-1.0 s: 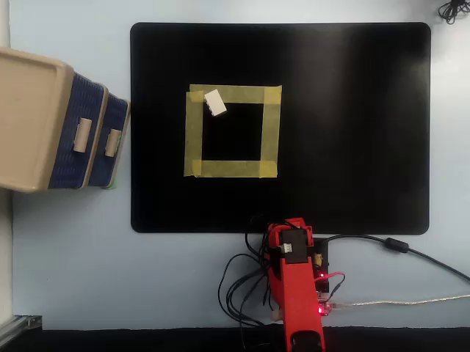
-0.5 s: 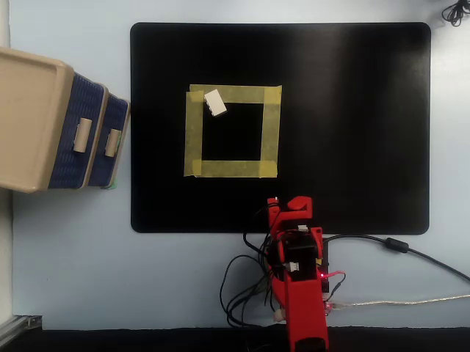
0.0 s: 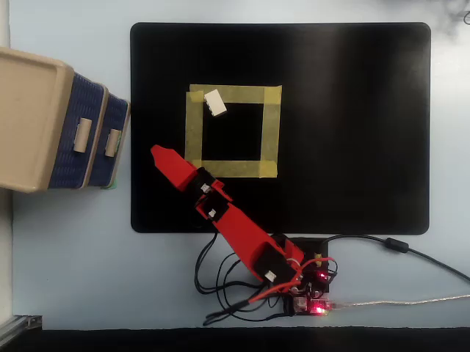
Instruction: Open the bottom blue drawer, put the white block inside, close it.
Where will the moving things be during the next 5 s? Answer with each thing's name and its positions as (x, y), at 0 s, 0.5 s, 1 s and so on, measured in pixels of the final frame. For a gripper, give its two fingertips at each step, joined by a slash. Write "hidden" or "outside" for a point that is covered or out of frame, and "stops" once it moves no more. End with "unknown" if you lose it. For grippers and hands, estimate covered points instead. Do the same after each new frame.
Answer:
blue drawer with beige handle: (75, 133) (75, 133) (75, 133) (85, 136) (110, 143) (135, 150) (135, 150) (135, 150) (135, 150) (135, 150) (130, 148)
white block: (215, 103) (215, 103) (215, 103) (215, 103) (215, 103) (215, 103) hidden hidden (228, 87) (144, 158) (137, 133)
red robot gripper: (153, 148)/(157, 152) (112, 133)/(120, 141) (109, 141)/(116, 146) (118, 144)/(127, 147) (148, 141)/(162, 142) (178, 139)/(198, 137) (197, 111)/(220, 99) (208, 106)/(222, 98) (220, 89)/(236, 83) (126, 155)/(152, 158) (117, 133)/(144, 138)

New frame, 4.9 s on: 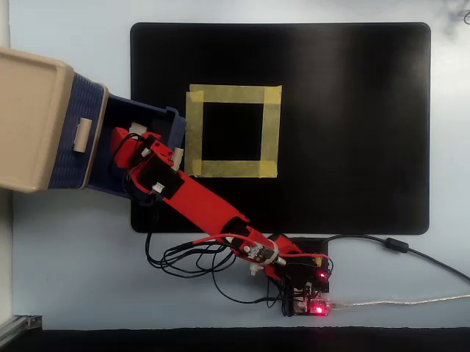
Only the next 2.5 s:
blue drawer with beige handle: (135, 150) (109, 142) (83, 135) (77, 133) stops
red robot gripper: (118, 131)/(147, 136) (113, 140)/(132, 143) (108, 148)/(117, 150) (153, 173)/(160, 174) (211, 203)/(219, 203) (268, 233)/(277, 231)

